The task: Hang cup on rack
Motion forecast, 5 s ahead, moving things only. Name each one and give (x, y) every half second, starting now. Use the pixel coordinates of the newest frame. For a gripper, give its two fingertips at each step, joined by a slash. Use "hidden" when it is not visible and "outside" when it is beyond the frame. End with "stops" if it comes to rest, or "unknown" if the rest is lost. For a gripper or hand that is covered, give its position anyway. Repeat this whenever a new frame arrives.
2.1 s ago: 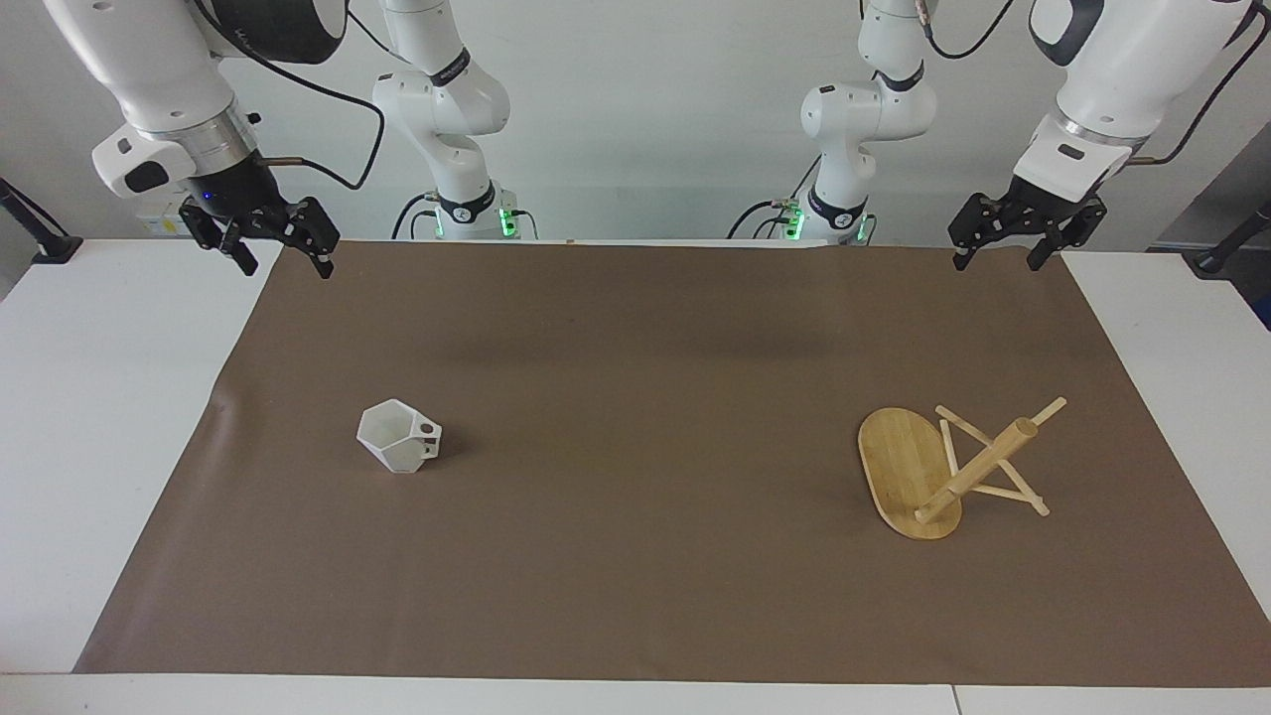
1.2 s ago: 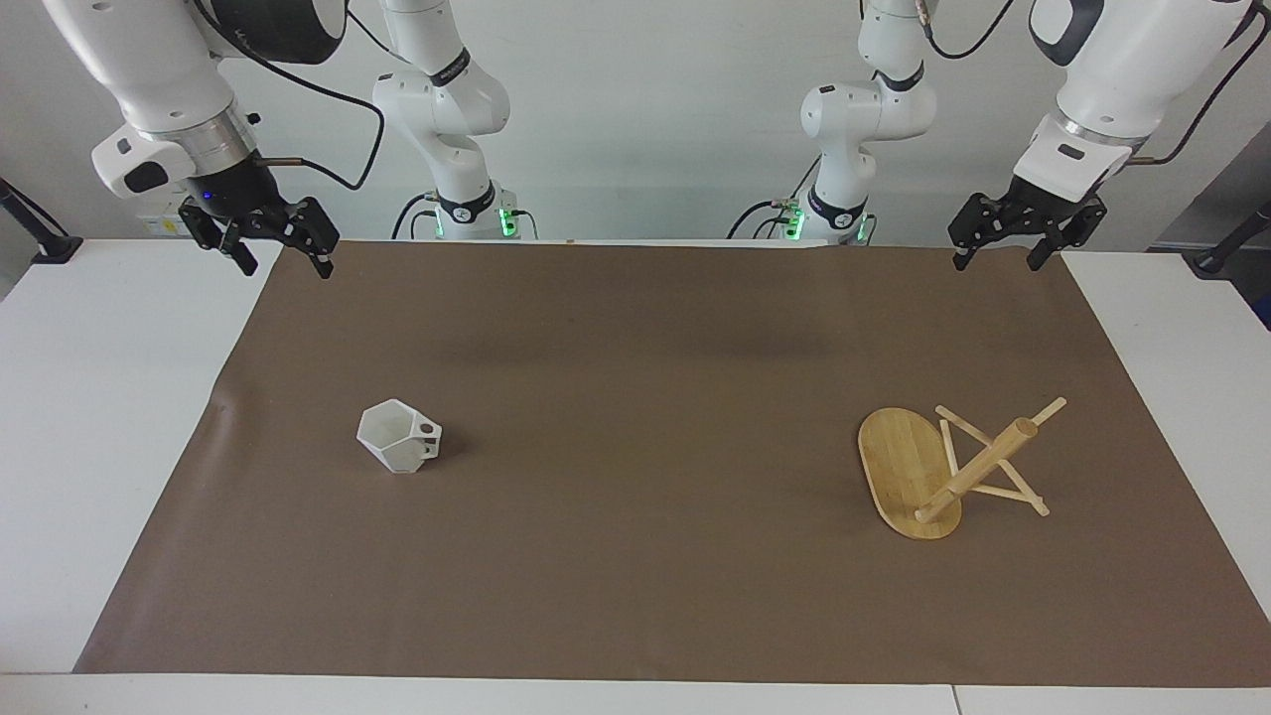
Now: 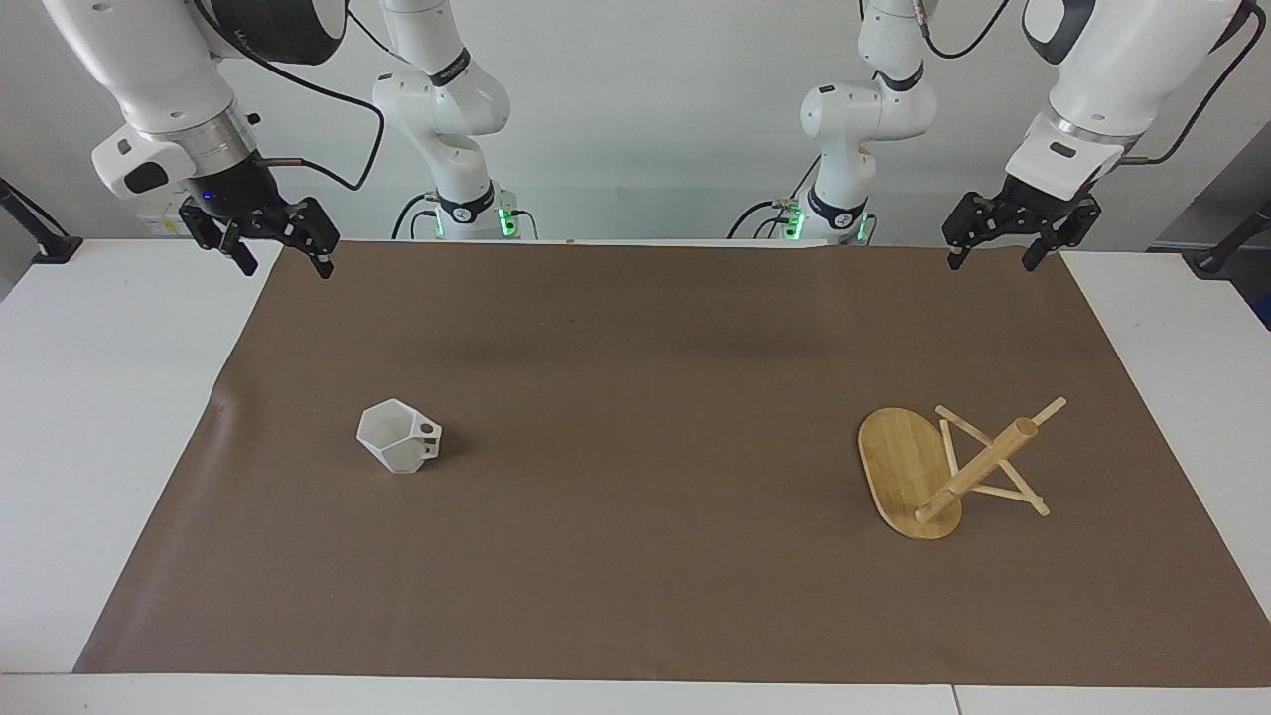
robot's right gripper: (254, 271)/(324, 273) (249, 296)/(320, 299) (251, 326)/(320, 330) (272, 374)/(337, 378) (296, 412)/(358, 415) (312, 418)/(372, 421) (319, 422)/(377, 425) (323, 425)/(380, 428) (329, 426)/(381, 429) (345, 430)/(369, 432) (354, 431)/(362, 432)

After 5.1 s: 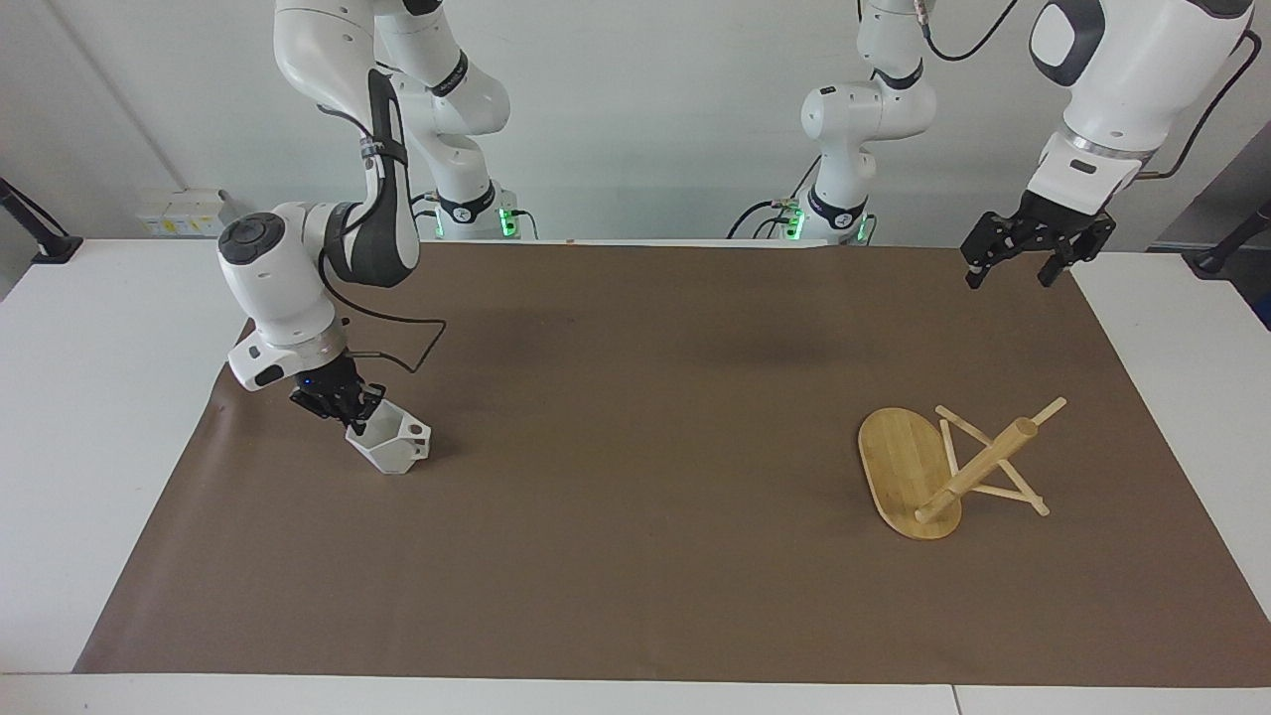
white faceted cup: (389, 437) (388, 436) (384, 432) (399, 416) (453, 381) (554, 346) (615, 316) (674, 286) (720, 273) (752, 266) (759, 264)
robot's left gripper: (976, 282)/(1043, 279) (975, 284)/(1038, 277) (968, 282)/(1026, 271) (949, 280)/(996, 263) (923, 289)/(956, 265) (889, 284)/(916, 257) (860, 308)/(869, 268) (823, 330)/(817, 284) (777, 322)/(770, 270) (811, 338)/(793, 281) (818, 341)/(796, 284)
robot's right gripper: (356, 432)/(361, 432) (357, 432)/(360, 432) (350, 426)/(352, 426) (355, 411)/(358, 411) (412, 379)/(415, 378) (517, 346)/(520, 345) (579, 320)/(582, 319) (643, 288)/(645, 287) (700, 275)/(702, 274) (716, 272)/(719, 271) (722, 269)/(724, 267)

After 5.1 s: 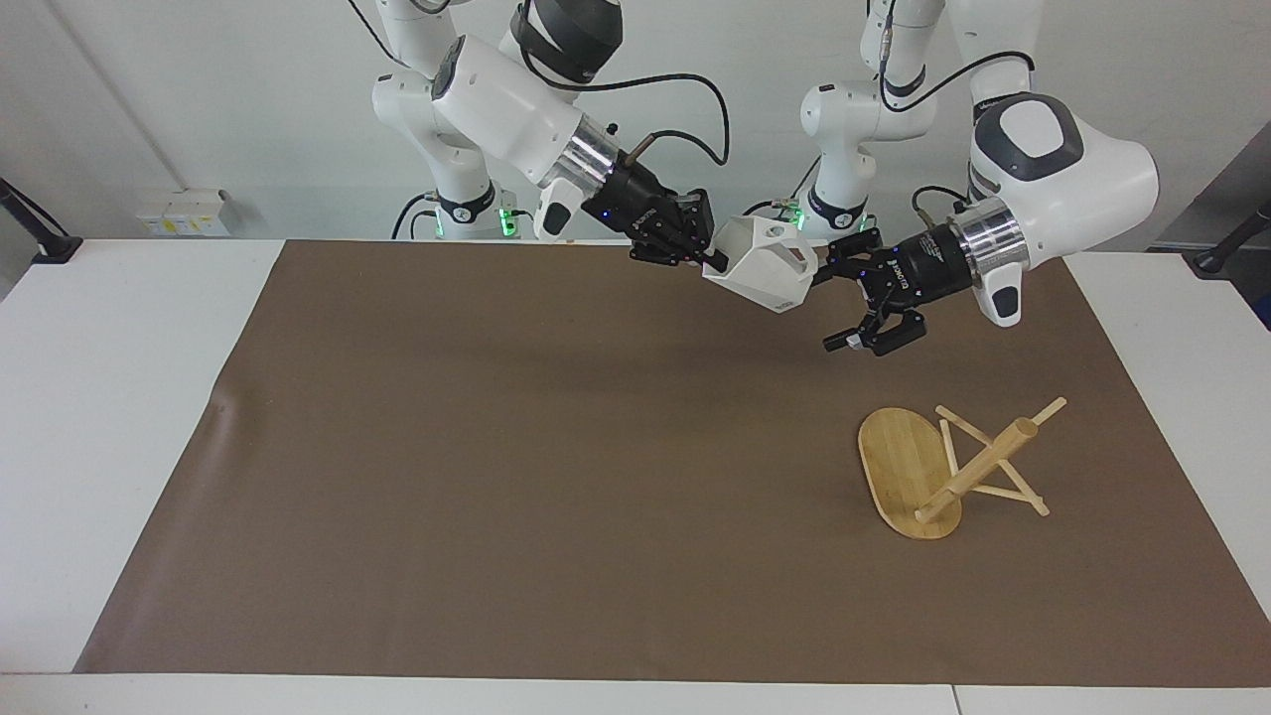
white faceted cup: (761, 264) (759, 263) (762, 254) (764, 253) (763, 258) (763, 258) (763, 258) (763, 258) (764, 260) (776, 269) (800, 293)
robot's left gripper: (816, 341)/(794, 284) (800, 334)/(784, 276) (789, 321)/(779, 263) (806, 334)/(791, 276) (806, 327)/(796, 269) (797, 312)/(789, 254) (797, 304)/(787, 244) (788, 305)/(778, 247) (787, 303)/(778, 260) (802, 309)/(790, 266) (836, 338)/(818, 296)
robot's right gripper: (722, 269)/(724, 268) (722, 265)/(724, 264) (726, 260)/(728, 259) (724, 266)/(726, 265) (724, 267)/(726, 266) (724, 268)/(726, 266) (724, 268)/(726, 267) (724, 268)/(726, 267) (724, 271)/(726, 270) (718, 275)/(734, 265) (695, 278)/(744, 247)

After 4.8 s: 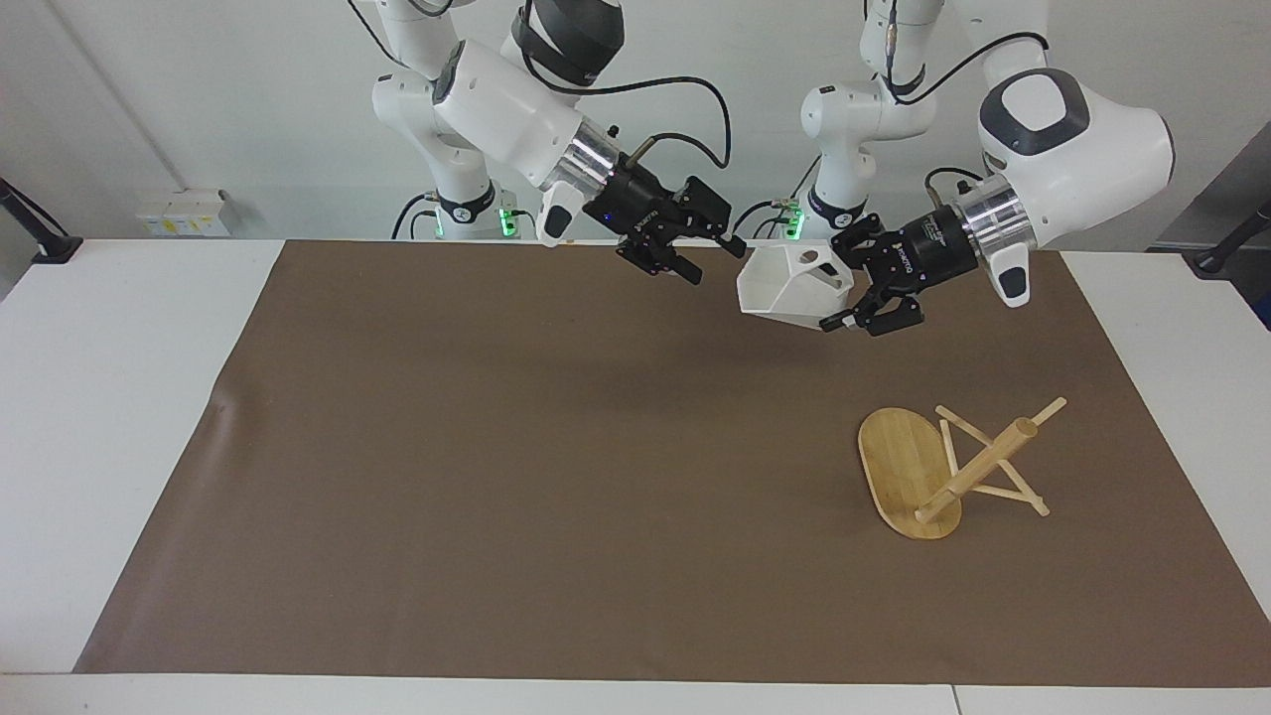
white faceted cup: (794, 284) (806, 305) (829, 333) (851, 354) (882, 388) (889, 403) (904, 413) (908, 418) (912, 425) (917, 430) (926, 433)
robot's left gripper: (822, 323)/(807, 280) (851, 353)/(830, 313) (870, 361)/(848, 323) (906, 378)/(877, 342) (928, 399)/(890, 368) (936, 409)/(893, 382) (945, 412)/(899, 388) (950, 415)/(903, 392) (947, 420)/(901, 398) stops
robot's right gripper: (704, 277)/(742, 254) (695, 278)/(744, 247) (673, 294)/(728, 263) (639, 316)/(700, 288) (537, 359)/(600, 329) (452, 373)/(516, 340) (374, 376)/(437, 338) (281, 374)/(349, 339) (240, 355)/(313, 323) (217, 343)/(294, 326) (237, 320)/(308, 321)

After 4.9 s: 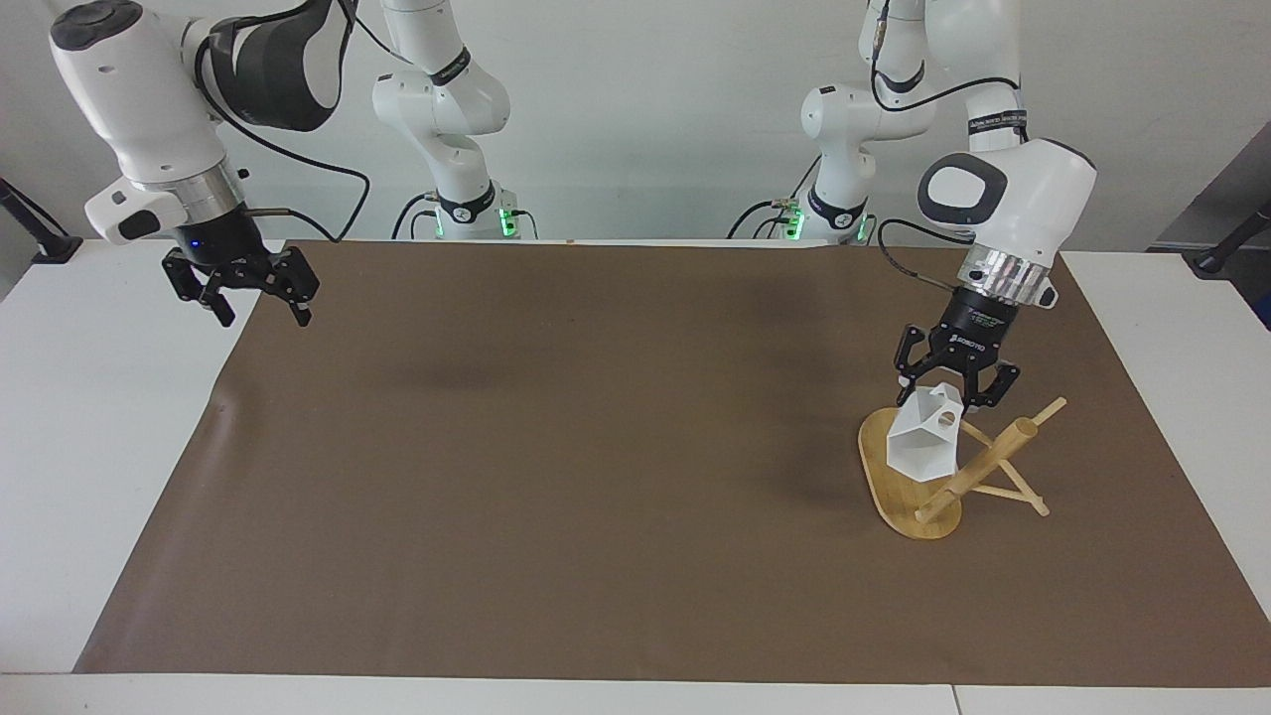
white faceted cup: (925, 433) (931, 435) (946, 459) stops
robot's left gripper: (952, 423)/(905, 404) (957, 424)/(910, 406) (975, 422)/(911, 398) (995, 403)/(930, 375) (1028, 371)/(960, 339) (1010, 350)/(965, 306) (966, 330)/(969, 290) (958, 295)/(998, 271) (962, 261)/(1024, 252) (961, 259)/(1024, 251) (945, 257)/(1011, 255)
robot's right gripper: (233, 322)/(304, 322) (252, 304)/(318, 311) (230, 295)/(295, 305) (212, 295)/(277, 306) (195, 305)/(266, 312) (202, 304)/(272, 311) (216, 303)/(285, 309) (216, 303)/(286, 309) (227, 302)/(297, 307) stops

